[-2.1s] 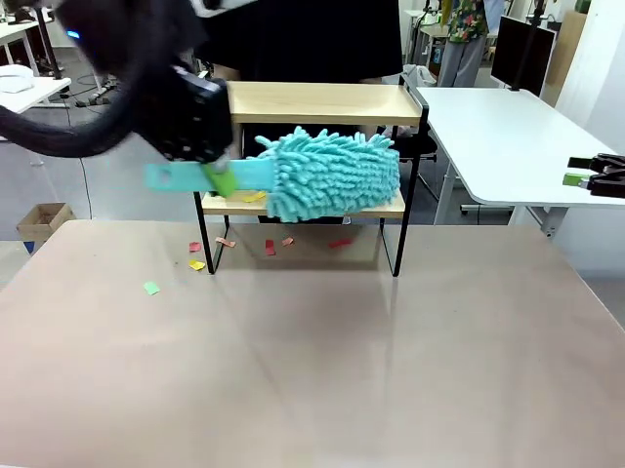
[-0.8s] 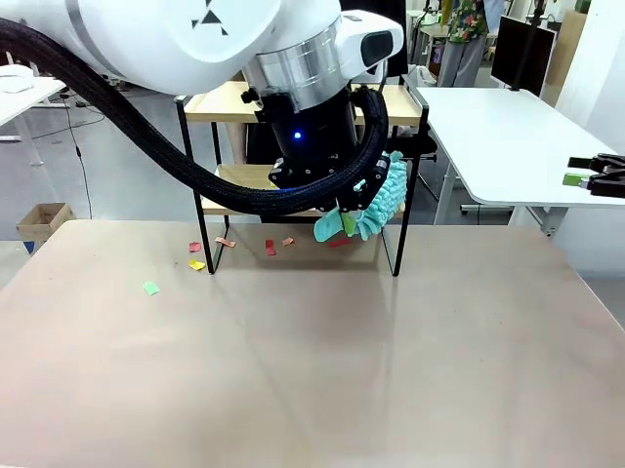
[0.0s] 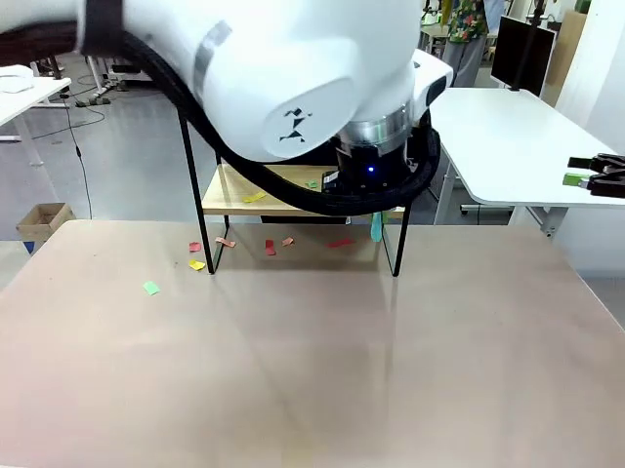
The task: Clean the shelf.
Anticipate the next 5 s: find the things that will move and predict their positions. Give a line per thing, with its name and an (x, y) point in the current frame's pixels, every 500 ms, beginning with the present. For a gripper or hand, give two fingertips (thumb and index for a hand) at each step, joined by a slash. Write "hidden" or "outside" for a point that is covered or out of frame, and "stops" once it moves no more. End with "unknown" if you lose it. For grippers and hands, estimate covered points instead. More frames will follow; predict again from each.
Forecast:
turquoise microfiber duster: (375, 190) (389, 194) (384, 195) (372, 192) (296, 193) (240, 189) (210, 181) (237, 172) (244, 184) (240, 209) (217, 236)
yellow paper scrap: (255, 197) (255, 197) (255, 197) (255, 197) hidden hidden (189, 283) (189, 283) (189, 283) (189, 283) hidden
yellow paper scrap: hidden (279, 182) (279, 182) (279, 182) hidden hidden (202, 249) stops
green paper scrap: (311, 184) hidden hidden hidden hidden hidden (197, 256) stops
pink paper strip: hidden (342, 181) (341, 181) (339, 181) hidden hidden (149, 235) (149, 235) hidden hidden hidden
robot's left gripper: (385, 217)/(376, 218) (404, 229)/(395, 229) (402, 232)/(394, 233) (382, 228)/(374, 228) (303, 229)/(295, 229) (197, 227)/(189, 226) (192, 217)/(184, 216) (220, 201)/(212, 200) (250, 201)/(243, 201) (204, 225)/(200, 224) (119, 266)/(116, 263)

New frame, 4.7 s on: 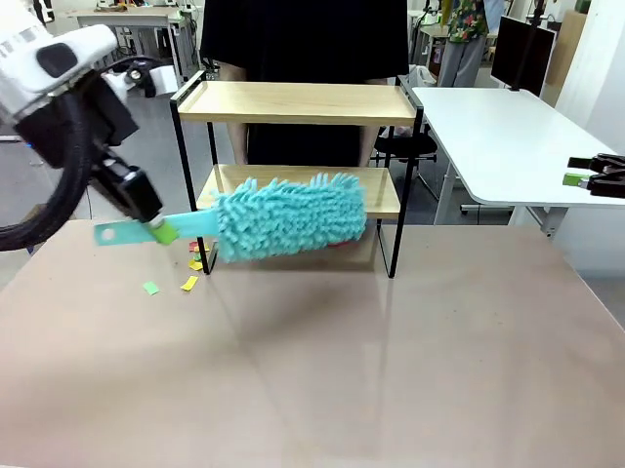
turquoise microfiber duster: (238, 219) (203, 247) (167, 274) (139, 295) (139, 295) (139, 295) (139, 295) (139, 295) (139, 295) (176, 295) (237, 295)
human hand: outside outside outside outside outside (305, 202)/(312, 215) (307, 210)/(317, 226) (309, 215)/(320, 233) (310, 215)/(320, 233) outside outside
robot's left gripper: (174, 238)/(170, 237) (85, 280)/(82, 276) (60, 288)/(58, 283) (60, 288)/(58, 282) (60, 288)/(58, 282) (60, 288)/(58, 282) (60, 288)/(58, 282) (60, 288)/(58, 282) (60, 288)/(58, 282) (60, 288)/(58, 283) (133, 275)/(131, 271)

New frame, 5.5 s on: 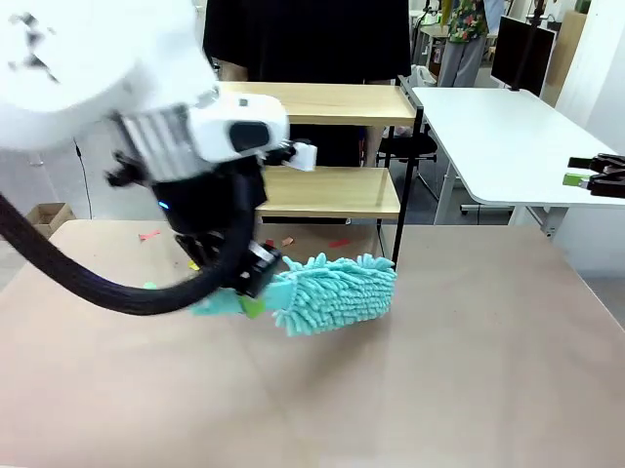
turquoise microfiber duster: (299, 295) (309, 295) (329, 286) (351, 270) (356, 269) (360, 269) (365, 261) (366, 259) (363, 262) (357, 263) (294, 267)
robot's left gripper: (255, 311)/(247, 307) (274, 322)/(266, 317) (306, 319)/(297, 316) (343, 310)/(334, 308) (365, 298)/(358, 297) (374, 301)/(367, 300) (375, 290)/(368, 289) (378, 288)/(371, 288) (378, 298)/(372, 299) (368, 297)/(362, 297) (300, 301)/(294, 302)

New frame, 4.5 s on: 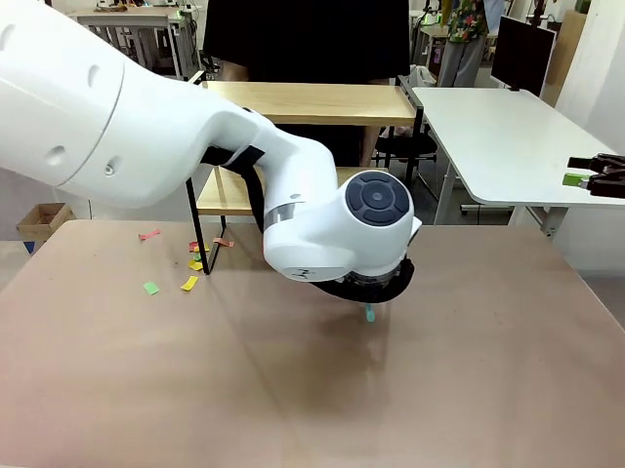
turquoise microfiber duster: (357, 263) (294, 267) (236, 265) (244, 262) (255, 261) (270, 265) (291, 263) (245, 268) (180, 282) (152, 275) (144, 276)
orange paper strip: (224, 242) hidden hidden hidden hidden hidden hidden (201, 245) (201, 245) hidden hidden
robot's left gripper: (368, 297)/(362, 297) (300, 301)/(294, 302) (227, 298)/(220, 298) (225, 294)/(218, 294) (257, 286)/(250, 286) (254, 304)/(247, 303) (261, 296)/(255, 294) (186, 295)/(183, 294) (90, 286)/(86, 286) (79, 268)/(74, 268) (73, 274)/(68, 274)

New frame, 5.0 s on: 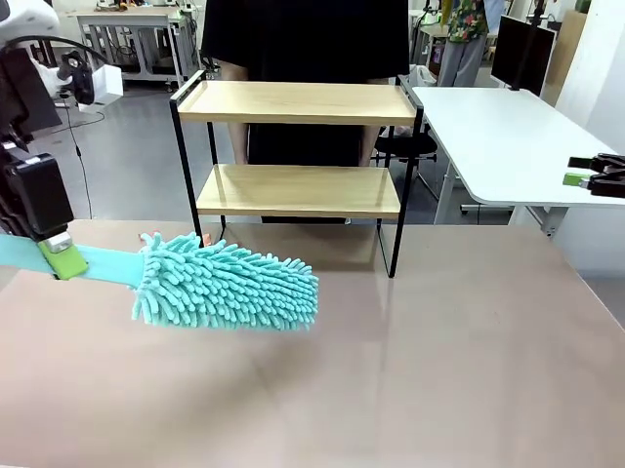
turquoise microfiber duster: (144, 276) (144, 276) (151, 270) (216, 269) (280, 268) (293, 267) (292, 266) (292, 266) (290, 266) (289, 267) (287, 271)
robot's left gripper: (73, 274)/(68, 274) (73, 274)/(68, 274) (73, 267)/(70, 266) (123, 267)/(123, 265) (175, 276)/(176, 272) (187, 279)/(188, 275) (185, 278)/(186, 274) stops
robot's right gripper: (568, 164)/(564, 178) (568, 164)/(564, 178) (561, 133)/(562, 145) (525, 101)/(547, 108) (477, 159)/(506, 171) (479, 156)/(507, 169) (479, 195)/(501, 220) (468, 237)/(493, 262) (435, 241)/(457, 259) (398, 244)/(424, 261) (387, 255)/(415, 272)

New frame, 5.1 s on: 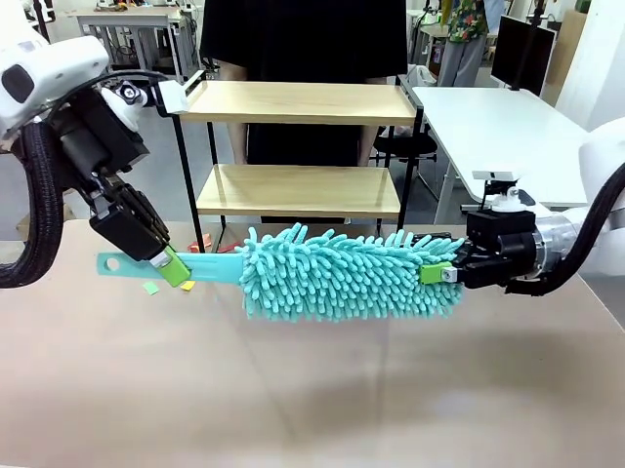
turquoise microfiber duster: (286, 272) (286, 272) (285, 271) (285, 271) (285, 273) (285, 273) (286, 271) (287, 268) (325, 169) (435, 47) (522, 15)
robot's left gripper: (182, 280)/(183, 276) (182, 280)/(183, 276) (182, 280)/(183, 276) (182, 279)/(183, 276) (177, 282)/(182, 269) (169, 249)/(178, 240) (30, 151)/(65, 154) outside/(16, 158) outside/(23, 160) stops
robot's right gripper: (386, 256)/(415, 273) (391, 265)/(420, 287) (394, 274)/(399, 279) (395, 273)/(402, 279) (398, 276)/(404, 281) (398, 277)/(404, 282) (398, 278)/(404, 283) (398, 278)/(404, 283) (424, 187)/(429, 192) (518, 57)/(517, 59) outside/(621, 54)

